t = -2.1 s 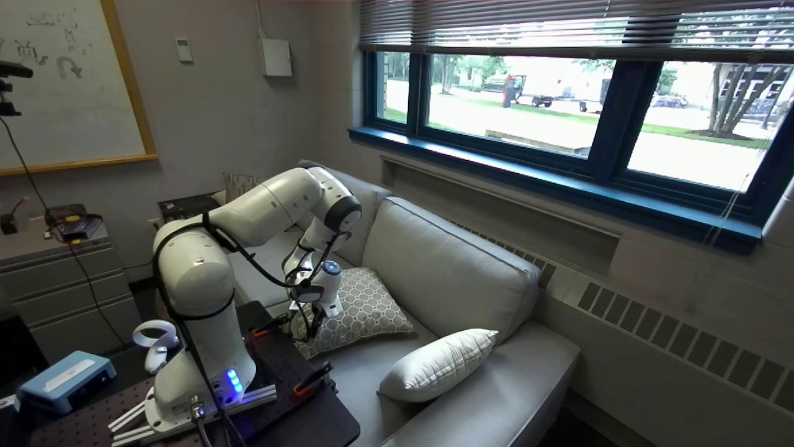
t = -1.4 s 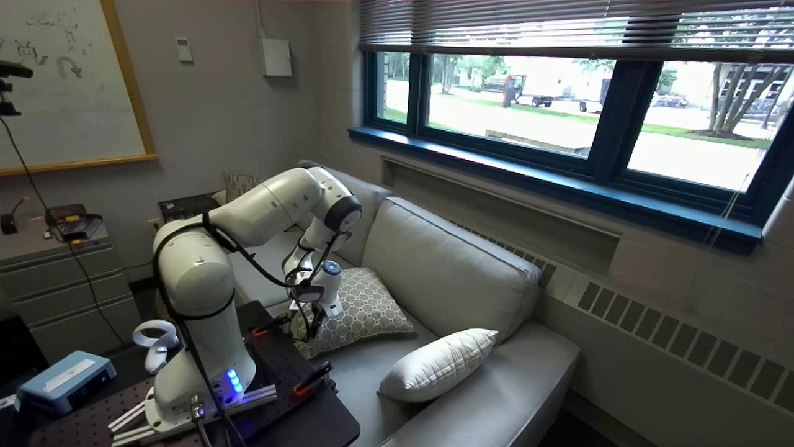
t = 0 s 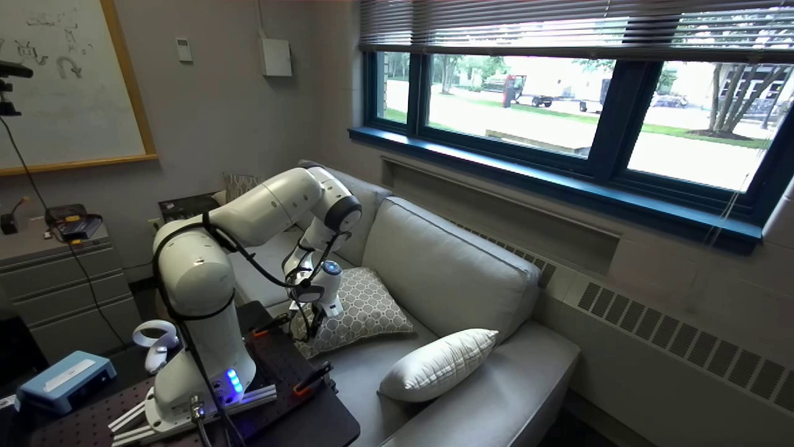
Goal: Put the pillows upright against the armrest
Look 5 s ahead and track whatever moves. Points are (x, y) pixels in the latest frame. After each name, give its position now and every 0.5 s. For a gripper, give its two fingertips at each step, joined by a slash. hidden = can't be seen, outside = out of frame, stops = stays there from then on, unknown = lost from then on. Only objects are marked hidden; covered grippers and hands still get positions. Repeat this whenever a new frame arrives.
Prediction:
gripper: (314, 335)/(320, 317) (314, 335)/(320, 317) (314, 335)/(320, 317) (314, 335)/(320, 317) (309, 330)/(314, 313) (299, 326)/(304, 311) (302, 320)/(304, 314) (302, 310)/(303, 308) (305, 291)/(306, 289) (324, 283)/(325, 280) (325, 275)/(325, 275)

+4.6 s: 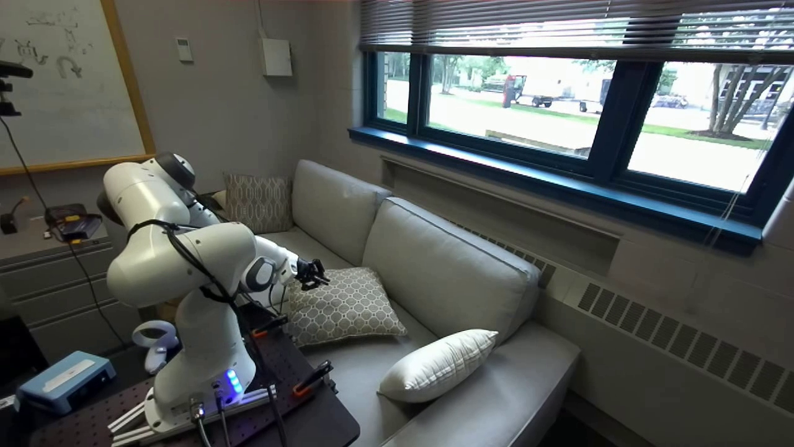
gripper: (327, 281)/(328, 278) (321, 274)/(321, 273) (311, 265)/(311, 264) (323, 265)/(323, 264) (325, 283)/(324, 280) (328, 292)/(326, 285) (345, 306)/(344, 289) (351, 311)/(355, 292) (373, 316)/(382, 298) (379, 321)/(390, 305) (370, 315)/(380, 300)

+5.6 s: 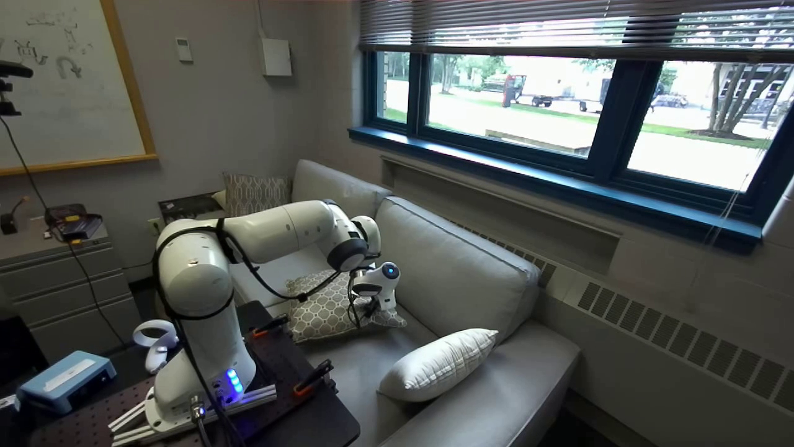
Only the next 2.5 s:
gripper: (370, 311)/(376, 301) (372, 297)/(373, 296) (359, 273)/(360, 271) (341, 274)/(342, 263) stops

